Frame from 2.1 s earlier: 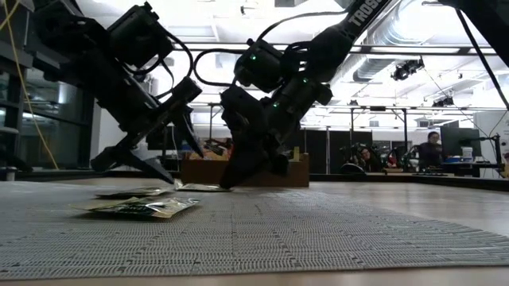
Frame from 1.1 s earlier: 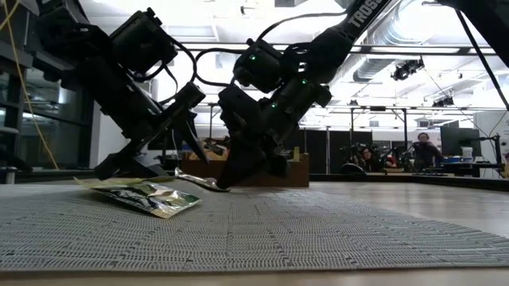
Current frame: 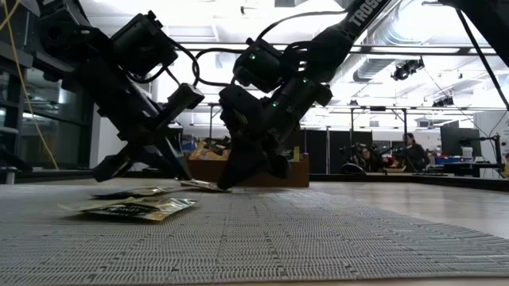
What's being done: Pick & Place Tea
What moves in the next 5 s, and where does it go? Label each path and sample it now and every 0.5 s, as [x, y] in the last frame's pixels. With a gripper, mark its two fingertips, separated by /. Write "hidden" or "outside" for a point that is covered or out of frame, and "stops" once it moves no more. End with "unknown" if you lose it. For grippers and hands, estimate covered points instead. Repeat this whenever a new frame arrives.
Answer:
yellow-green tea packet: [204, 186] [213, 167] [236, 106] [231, 71] [231, 71] [231, 71] [230, 73] [228, 76] [224, 82] [217, 85] [207, 86]
robot's left gripper: [190, 180]/[190, 179] [198, 168]/[198, 168] [221, 102]/[221, 102] [225, 59]/[225, 59] [224, 59]/[224, 59] [224, 60]/[224, 60] [223, 60]/[223, 60] [221, 62]/[221, 62] [217, 67]/[217, 67] stops
robot's right gripper: [229, 198]/[229, 198] [237, 164]/[237, 164] [261, 70]/[261, 70] [248, 35]/[247, 42] [232, 27]/[232, 41] [222, 41]/[222, 55] [219, 39]/[220, 53] [220, 47]/[221, 47] [222, 59]/[222, 59] [231, 74]/[231, 74] [240, 84]/[240, 84]

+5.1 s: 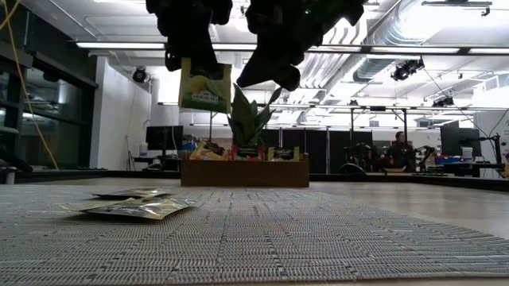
yellow-green tea packet: [205, 86] [206, 87] [206, 87] [207, 87] [213, 95] [230, 116] [263, 128] [287, 115] [285, 134] [281, 147] [281, 149]
robot's left gripper: [216, 69]/[216, 69] [216, 71]/[216, 71] [217, 71]/[217, 71] [217, 71]/[217, 71] [217, 70]/[217, 70] [216, 79]/[221, 62] [186, 42]/[194, 23] [181, 56]/[187, 29] [198, 36]/[201, 2] stops
robot's right gripper: [239, 83]/[239, 83] [236, 73]/[237, 76] [223, 59]/[225, 72] [223, 66]/[224, 70] [225, 74]/[225, 74] [235, 87]/[235, 87] [273, 108]/[273, 108] [298, 100]/[298, 101] [295, 121]/[295, 121] [290, 139]/[290, 139] [291, 139]/[291, 139]

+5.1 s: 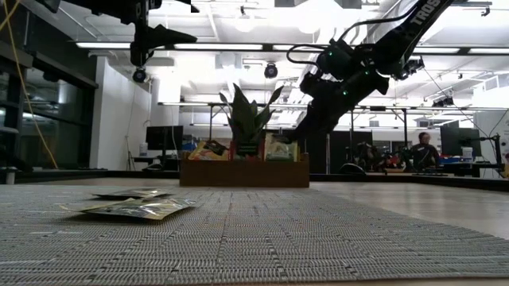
yellow-green tea packet: [282, 149] [283, 152] [284, 150] [284, 149] [282, 159] [282, 165] stops
robot's left gripper: [197, 38]/[201, 4] [197, 39]/[201, 5] [196, 41]/[200, 8] [196, 41]/[200, 8] [195, 41]/[200, 7] [178, 62]/[182, 28] [153, 58]/[156, 18] [128, 103]/[131, 54] [111, 164]/[114, 110] [38, 199]/[29, 151] [47, 196]/[44, 147]
robot's right gripper: [291, 138]/[291, 138] [293, 140]/[293, 140] [294, 136]/[294, 136] [293, 135]/[293, 135] [293, 128]/[293, 131] [297, 71]/[295, 77] [289, 36]/[287, 48] [282, 50]/[280, 65] [236, 66]/[235, 83] [199, 130]/[200, 145] [168, 166]/[173, 176]

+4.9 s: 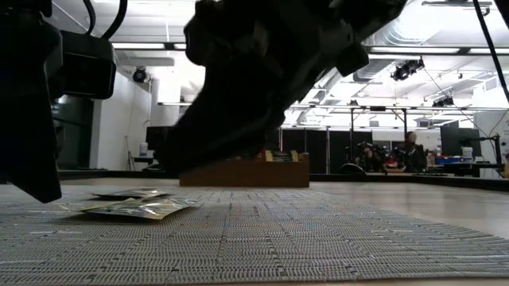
yellow-green tea packet: [132, 208] [126, 208] [120, 208] [117, 208] [115, 207] [115, 199] [116, 195] [116, 203] [115, 207] stops
robot's left gripper: [48, 194]/[45, 145] [47, 195]/[46, 145] [40, 196]/[66, 141] [36, 208]/[98, 158] [67, 207]/[130, 157] [90, 190]/[135, 152] [97, 181]/[99, 180] [91, 186]/[91, 186] [96, 155]/[96, 155] [82, 150]/[82, 150] [17, 194]/[63, 162]
robot's right gripper: [163, 153]/[168, 166] [171, 187]/[176, 195] [173, 223]/[179, 229] [163, 214]/[170, 221] [160, 211]/[168, 218] [161, 212]/[167, 218] [160, 212]/[167, 218] [160, 211]/[167, 218] [157, 207]/[164, 215] [155, 206]/[163, 214] [159, 209]/[166, 217]

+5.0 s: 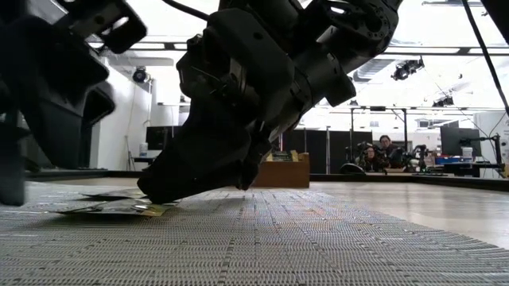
yellow-green tea packet: [116, 207] [117, 208] [120, 198] [122, 185] [122, 187] [121, 198] [121, 185] [115, 159] [109, 134] [134, 114] [158, 95]
gray woven placemat: [216, 238] [218, 238] [217, 225] [214, 209] [216, 217] [220, 238] stops
robot's left gripper: [17, 194]/[63, 162] outside/[94, 165] [30, 245]/[123, 184] [81, 230]/[155, 173] [87, 214]/[162, 152] [93, 203]/[166, 140] [106, 189]/[120, 178] [65, 196]/[65, 196] [77, 119]/[77, 119] [139, 57]/[139, 57] [155, 58]/[155, 58]
robot's right gripper: [159, 209]/[166, 217] [159, 211]/[166, 218] [158, 207]/[162, 216] [158, 207]/[162, 216] [168, 214]/[169, 223] [174, 220]/[174, 228] [174, 220]/[174, 228] [179, 188]/[178, 199] [217, 83]/[210, 106] [207, 44]/[202, 69] [205, 41]/[200, 67]

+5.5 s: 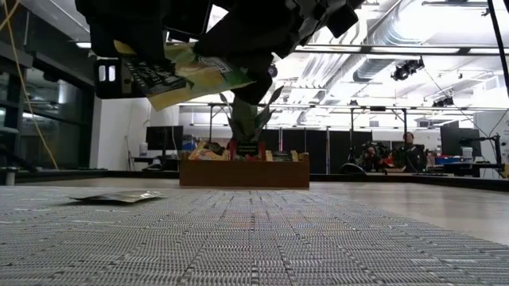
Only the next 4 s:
yellow-green tea packet: [183, 75] [195, 108] hidden hidden hidden hidden hidden hidden hidden
robot's left gripper: [160, 62]/[160, 62] [132, 91]/[135, 77] [154, 34]/[158, 21] outside outside outside outside outside outside
robot's right gripper: [200, 46]/[200, 47] [210, 79]/[210, 80] [241, 46]/[241, 46] outside outside outside outside outside outside

